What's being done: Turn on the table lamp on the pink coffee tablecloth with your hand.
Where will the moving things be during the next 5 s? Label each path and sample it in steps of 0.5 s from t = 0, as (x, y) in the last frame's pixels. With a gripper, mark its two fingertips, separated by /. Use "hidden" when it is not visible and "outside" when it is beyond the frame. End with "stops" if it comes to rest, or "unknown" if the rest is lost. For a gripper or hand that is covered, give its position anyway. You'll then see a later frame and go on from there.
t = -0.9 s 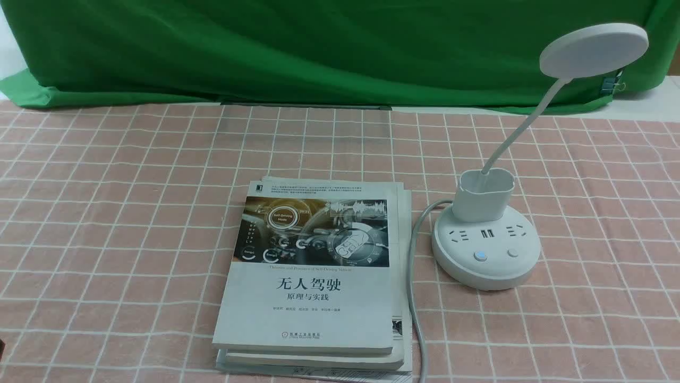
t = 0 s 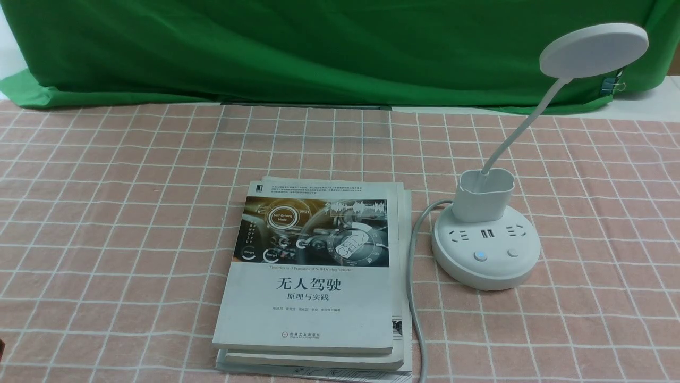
robot's right gripper: outside outside outside outside outside (611, 266)/(614, 265) (537, 264)/(539, 264) (517, 247)/(519, 246) (512, 247)/(514, 247) (517, 233)/(519, 233) (575, 264)/(578, 263)

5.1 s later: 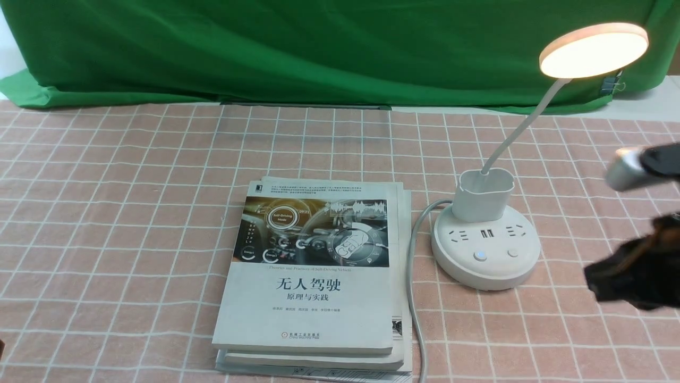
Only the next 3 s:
robot's right gripper: (595, 275)/(598, 275) (650, 263)/(658, 261) outside outside outside stops

